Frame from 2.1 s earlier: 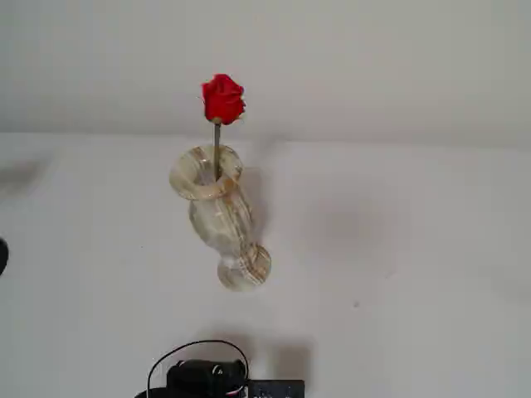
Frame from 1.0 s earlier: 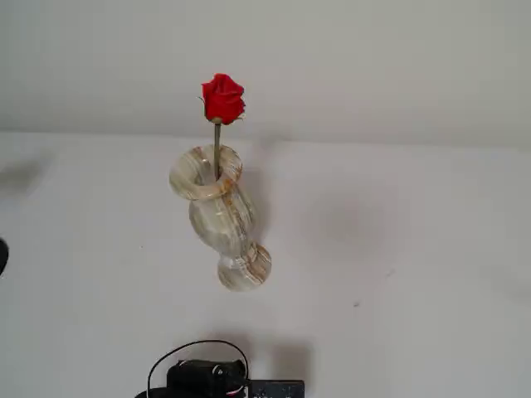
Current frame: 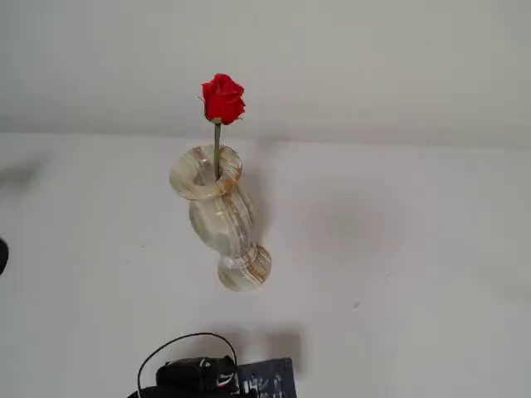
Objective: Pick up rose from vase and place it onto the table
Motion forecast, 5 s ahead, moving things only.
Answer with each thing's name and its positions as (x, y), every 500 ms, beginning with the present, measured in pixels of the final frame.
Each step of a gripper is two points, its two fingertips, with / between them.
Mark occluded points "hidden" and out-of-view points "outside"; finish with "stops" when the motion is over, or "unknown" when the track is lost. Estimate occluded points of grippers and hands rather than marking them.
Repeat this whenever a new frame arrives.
red rose with green stem: (221, 143) (221, 143) (221, 143) (221, 143) (223, 141) (230, 130) (238, 124) (289, 235) (325, 309) (337, 323) (342, 327)
black robot gripper: outside (226, 373)/(199, 352) (212, 236)/(156, 224) (236, 183)/(182, 170) (253, 136)/(209, 125) (248, 105)/(232, 102) (269, 76)/(249, 73) (321, 195)/(304, 191) (351, 277)/(336, 272) (348, 301)/(335, 296) (356, 303)/(343, 297)

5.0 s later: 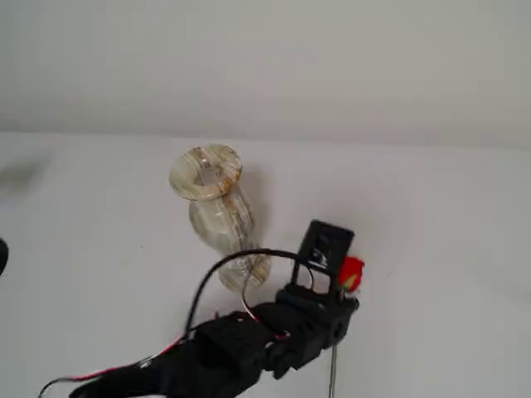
red rose with green stem: (342, 327) (342, 327) (345, 327) (358, 328) (373, 332) stops
black robot gripper: (356, 303)/(343, 297) (361, 298)/(341, 289) (358, 293)/(315, 274) (328, 284)/(291, 259) (260, 289)/(246, 267) (210, 340)/(207, 317) (214, 385)/(212, 366) outside outside outside outside

